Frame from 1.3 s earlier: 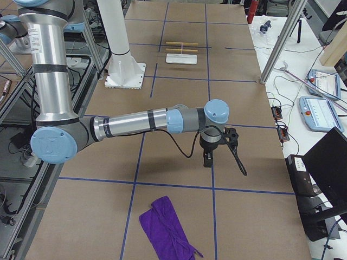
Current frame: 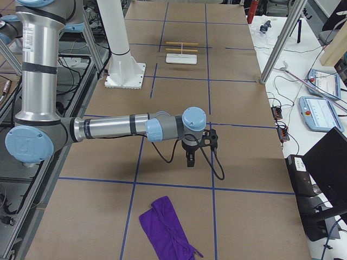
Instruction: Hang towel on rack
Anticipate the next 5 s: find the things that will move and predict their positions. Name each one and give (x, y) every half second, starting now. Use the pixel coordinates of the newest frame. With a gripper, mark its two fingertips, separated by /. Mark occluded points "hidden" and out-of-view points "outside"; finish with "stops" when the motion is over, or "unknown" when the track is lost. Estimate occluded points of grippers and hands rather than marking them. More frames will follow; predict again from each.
purple towel: (168, 231) (168, 231) (168, 231) (168, 231) (168, 229) (168, 227) (169, 219) (172, 190) (181, 148) (190, 105) (191, 82)
robot's left gripper: outside outside outside outside outside outside outside outside outside/(200, 1) (201, 13)/(201, 14) (201, 24)/(204, 23)
robot's right gripper: (189, 146)/(190, 164) (174, 173)/(176, 191) (167, 184)/(169, 200) (163, 186)/(165, 201) (164, 192)/(166, 205) (167, 189)/(168, 197) (166, 189)/(166, 189) (169, 171)/(169, 171) (182, 123)/(182, 123) (195, 78)/(195, 78) (195, 51)/(195, 51)

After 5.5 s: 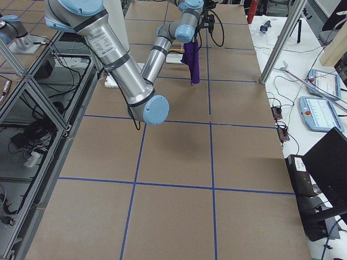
purple towel: (192, 60) (190, 57) (189, 55) (188, 55) (188, 56) (189, 56) (188, 54) (185, 50) stops
robot's left gripper: (194, 32)/(202, 30) (195, 36)/(205, 34) (193, 40)/(202, 38) (189, 44)/(199, 43) (193, 45)/(194, 45) (193, 45)/(194, 45) (190, 42)/(190, 42) (182, 37)/(182, 37) (183, 31)/(184, 31) (187, 34)/(187, 34) (191, 36)/(192, 36)
robot's right gripper: (194, 41)/(194, 41) (191, 39)/(191, 39) (189, 37)/(189, 37) (189, 37)/(189, 37) (189, 38)/(189, 38) (190, 38)/(190, 39) (190, 38)/(193, 49) (194, 52)/(197, 67) (197, 58)/(199, 72) (199, 62)/(200, 76) (203, 72)/(203, 86)

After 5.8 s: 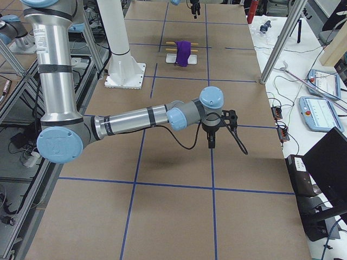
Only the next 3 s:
robot's left gripper: (198, 17)/(195, 20) outside/(198, 4) outside outside outside outside outside
robot's right gripper: (210, 129)/(211, 146) (205, 163)/(209, 182) (199, 167)/(204, 186) (194, 169)/(198, 188) (195, 167)/(199, 186) (196, 164)/(200, 183) (196, 162)/(200, 181)

